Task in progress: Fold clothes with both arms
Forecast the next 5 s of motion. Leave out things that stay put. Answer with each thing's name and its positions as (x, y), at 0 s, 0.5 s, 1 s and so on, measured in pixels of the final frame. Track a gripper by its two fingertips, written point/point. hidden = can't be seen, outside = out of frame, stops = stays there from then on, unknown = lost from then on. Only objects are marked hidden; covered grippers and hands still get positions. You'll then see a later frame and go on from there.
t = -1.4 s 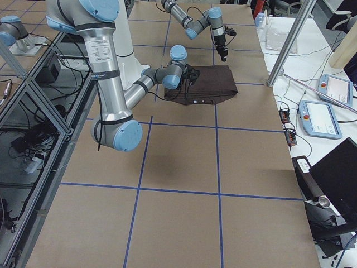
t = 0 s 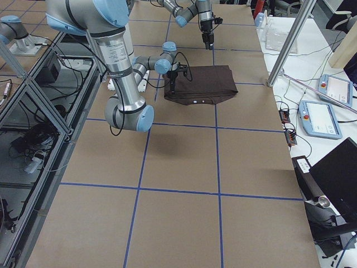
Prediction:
robot's left gripper: (207, 51)/(210, 51) (207, 51)/(210, 51) (207, 51)/(210, 51) (207, 51)/(210, 51) (207, 51)/(210, 51) (207, 51)/(210, 51) (207, 51)/(210, 51) (207, 51)/(210, 52) (207, 51)/(210, 52) (196, 54)/(200, 55) (174, 61)/(178, 63)
robot's right gripper: (174, 85)/(173, 94) (173, 95)/(174, 103) (169, 100)/(171, 108) (172, 90)/(168, 98) (173, 93)/(168, 99) (174, 94)/(170, 98) (172, 98)/(170, 100) (171, 98)/(170, 99) (170, 97)/(170, 98) (168, 94)/(168, 94) (166, 93)/(166, 93)

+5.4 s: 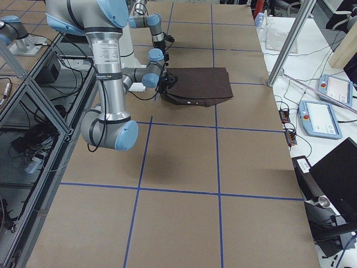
robot's left gripper: (164, 65)/(168, 67) (158, 67)/(162, 69) (159, 68)/(160, 69) (161, 67)/(161, 67) (159, 55)/(159, 55) (171, 48)/(171, 48) (182, 51)/(183, 51) (194, 52)/(194, 52) (202, 53)/(202, 53) (206, 56)/(207, 56) (208, 58)/(208, 58)
robot's right gripper: (165, 93)/(165, 93) (164, 93)/(163, 93) (163, 93)/(163, 93) (163, 93)/(163, 93) (159, 85)/(159, 85) (171, 79)/(171, 79) (186, 81)/(186, 81) (194, 84)/(194, 85) (200, 85)/(200, 85) (202, 86)/(202, 87) (202, 88)/(202, 88)

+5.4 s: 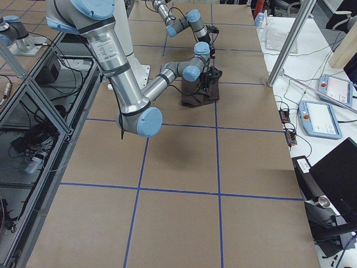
robot's left gripper: (212, 59)/(213, 59) (212, 57)/(216, 59) (209, 51)/(212, 51) (206, 44)/(209, 44) (206, 43)/(209, 43) (206, 43)/(209, 43) (205, 43)/(209, 43) (205, 43)/(208, 44) (202, 39)/(204, 40) (206, 19)/(206, 21) outside/(206, 4)
robot's right gripper: (206, 89)/(205, 90) (211, 82)/(205, 90) (200, 81)/(196, 85) (191, 82)/(191, 82) (194, 82)/(194, 82) (200, 87)/(200, 87) (221, 97)/(221, 97) (231, 98)/(231, 98) (242, 112)/(242, 112) (245, 141)/(245, 145) (226, 152)/(227, 169)

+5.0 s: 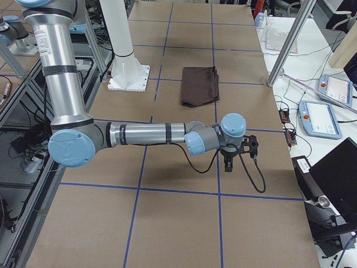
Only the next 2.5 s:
robot's left gripper: outside/(206, 4) outside outside outside outside outside
robot's right gripper: (227, 152)/(227, 169) (211, 159)/(212, 177) (206, 157)/(206, 175) (202, 152)/(203, 169) stops

